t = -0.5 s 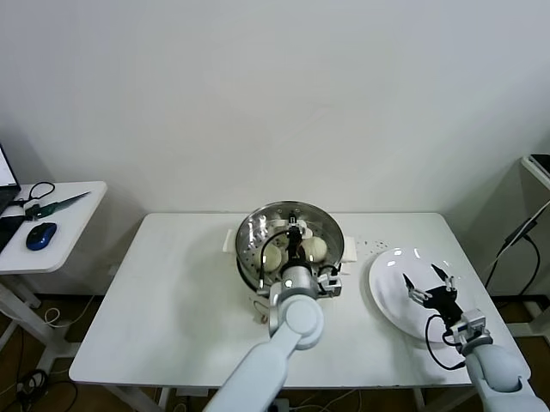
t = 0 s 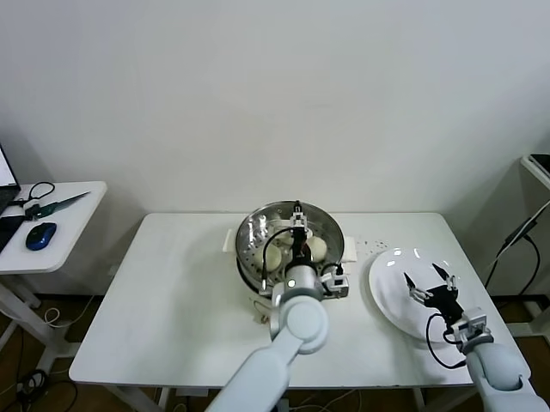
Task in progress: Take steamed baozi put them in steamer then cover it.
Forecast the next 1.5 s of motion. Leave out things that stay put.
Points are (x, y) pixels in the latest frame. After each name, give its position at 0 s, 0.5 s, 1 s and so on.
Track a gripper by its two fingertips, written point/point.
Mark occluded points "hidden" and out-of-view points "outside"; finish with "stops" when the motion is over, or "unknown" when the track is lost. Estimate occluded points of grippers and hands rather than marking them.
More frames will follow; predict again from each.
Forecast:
robot's left gripper: (297, 203)/(298, 219) (273, 206)/(276, 231) (248, 211)/(257, 237) (171, 227)/(196, 247)

